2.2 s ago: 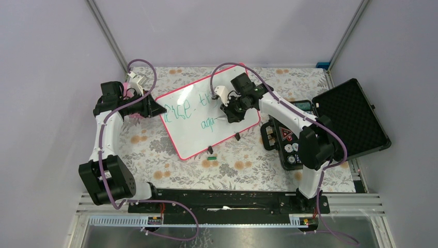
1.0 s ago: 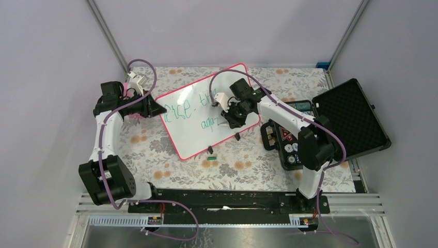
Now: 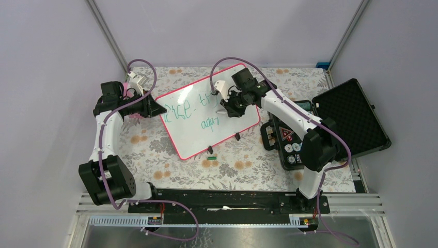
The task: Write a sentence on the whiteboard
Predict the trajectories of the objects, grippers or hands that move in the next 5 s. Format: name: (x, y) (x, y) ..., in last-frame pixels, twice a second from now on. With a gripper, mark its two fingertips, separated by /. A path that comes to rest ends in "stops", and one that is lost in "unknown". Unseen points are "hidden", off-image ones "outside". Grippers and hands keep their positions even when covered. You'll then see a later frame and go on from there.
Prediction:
white marker pen: (228, 112) (228, 114) (228, 115) (230, 114) (234, 113) (233, 116) (233, 117) (233, 119) (233, 119) (234, 118) (234, 116)
robot's right gripper: (230, 115)/(230, 114) (229, 118)/(230, 117) (229, 119)/(230, 118) (232, 117)/(233, 115) (235, 116)/(235, 115) (235, 120)/(235, 119) (235, 121)/(235, 120) (235, 123)/(235, 122) (235, 122)/(235, 121) (236, 121)/(237, 120) (235, 119)/(236, 118)

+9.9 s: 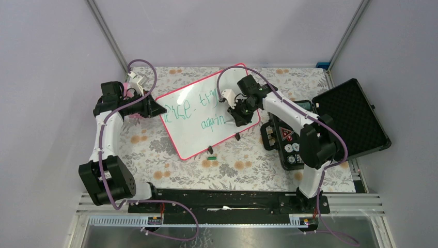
white marker pen: (236, 121) (237, 117) (237, 118) (238, 118) (237, 116) (236, 111) (234, 117) (245, 121) (252, 119) stops
robot's left gripper: (164, 109)/(166, 110) (164, 109)/(166, 110) (164, 109)/(166, 110) (164, 109)/(166, 110) (164, 109)/(166, 110) (152, 101)/(161, 104) (152, 92)/(163, 103) (200, 145)/(201, 157) (208, 156)/(208, 166) stops
robot's right gripper: (238, 125)/(238, 124) (238, 121)/(238, 120) (239, 121)/(240, 120) (240, 122)/(240, 121) (238, 122)/(239, 121) (237, 114)/(238, 113) (233, 121)/(234, 120) (248, 124)/(248, 123) (253, 123)/(254, 123) stops

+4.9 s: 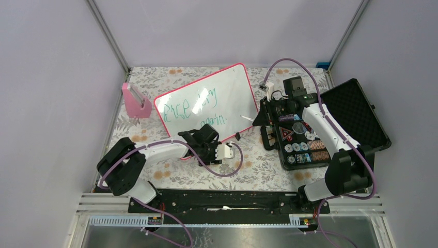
white marker pen: (252, 119) (251, 120) (248, 128) (241, 144) (239, 149) (238, 150) (237, 151) (237, 151) (235, 151) (234, 151) (234, 143)
green marker cap: hidden hidden hidden hidden hidden hidden hidden hidden hidden (220, 152) (218, 142)
robot's left gripper: (210, 155)/(210, 164) (211, 162)/(211, 163) (212, 147)/(212, 147) (208, 143)/(208, 144) (212, 147)/(212, 147) (212, 151)/(212, 151) (213, 152)/(213, 152) (214, 152)/(214, 152) (217, 153)/(216, 154) (217, 153)/(217, 153) (218, 132)/(219, 141)
robot's right gripper: (253, 124)/(254, 123) (253, 124)/(254, 123) (248, 132)/(248, 132) (238, 150)/(238, 150) (236, 153)/(237, 153) (236, 154)/(236, 154) (236, 155)/(236, 155) (235, 156)/(235, 155) (233, 156)/(233, 156) (230, 155)/(230, 155) (230, 147)/(230, 147)

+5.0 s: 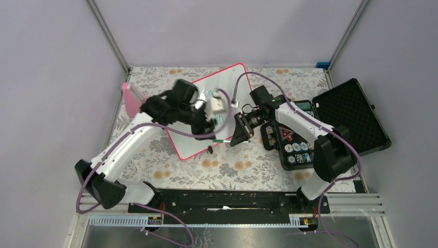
white marker pen: (234, 142) (233, 130) (232, 132) (231, 133) (235, 137) (234, 138) (227, 136) (230, 140) hidden (231, 142) (229, 162)
green marker cap: (218, 141) (216, 128) (214, 129) (213, 131) (215, 134) (216, 135) (208, 133) hidden hidden hidden hidden
robot's left gripper: (214, 128)/(216, 137) (202, 119)/(204, 127) (209, 124)/(210, 132) (214, 130)/(214, 135) (217, 137)/(217, 139) (218, 138)/(218, 140) (214, 132)/(214, 141) (211, 131)/(210, 146) (220, 142)/(220, 143) (211, 148)/(211, 149) (221, 163)/(221, 165)
robot's right gripper: (230, 145)/(231, 145) (228, 133)/(227, 132) (225, 135)/(225, 135) (225, 136)/(225, 136) (228, 140)/(227, 140) (227, 141)/(227, 141) (220, 139)/(219, 139) (222, 144)/(222, 144) (223, 146)/(223, 145) (237, 125)/(240, 125) (258, 112)/(267, 112)

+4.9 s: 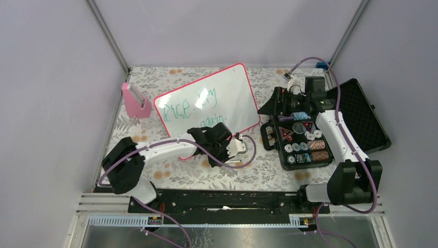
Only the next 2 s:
robot's left gripper: (221, 163)/(221, 164) (221, 163)/(223, 168) (221, 147)/(227, 165) (190, 105)/(205, 119) (118, 114)/(147, 121)
robot's right gripper: (258, 112)/(267, 112) (259, 114)/(269, 113) (259, 118)/(270, 116) (257, 115)/(269, 107) (285, 129)/(305, 117)

